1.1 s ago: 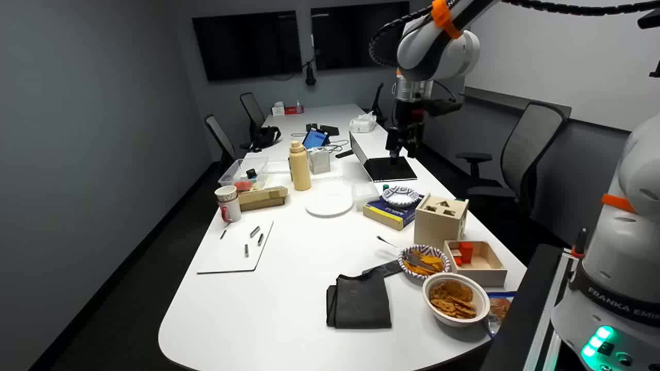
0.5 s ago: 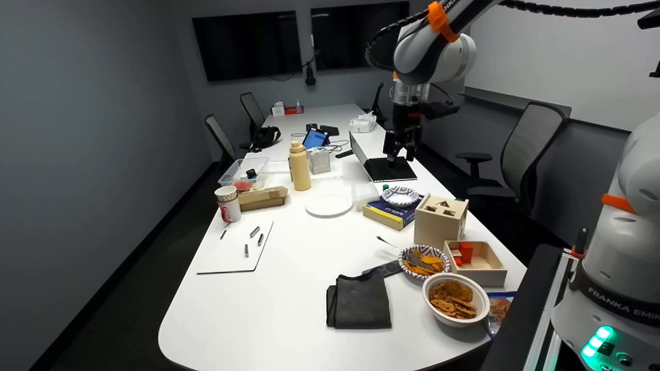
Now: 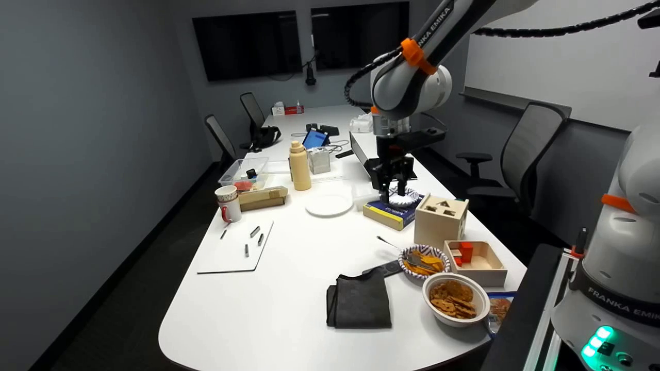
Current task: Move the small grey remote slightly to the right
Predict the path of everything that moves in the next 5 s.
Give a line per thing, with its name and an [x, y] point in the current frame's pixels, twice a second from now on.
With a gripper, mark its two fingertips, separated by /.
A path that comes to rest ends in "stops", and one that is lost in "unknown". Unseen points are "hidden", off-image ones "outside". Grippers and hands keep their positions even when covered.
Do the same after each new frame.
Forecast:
gripper: [401, 195]/[386, 202] [395, 224]/[393, 225] [392, 242]/[392, 243] [390, 254]/[390, 254] [387, 258]/[387, 258] stops

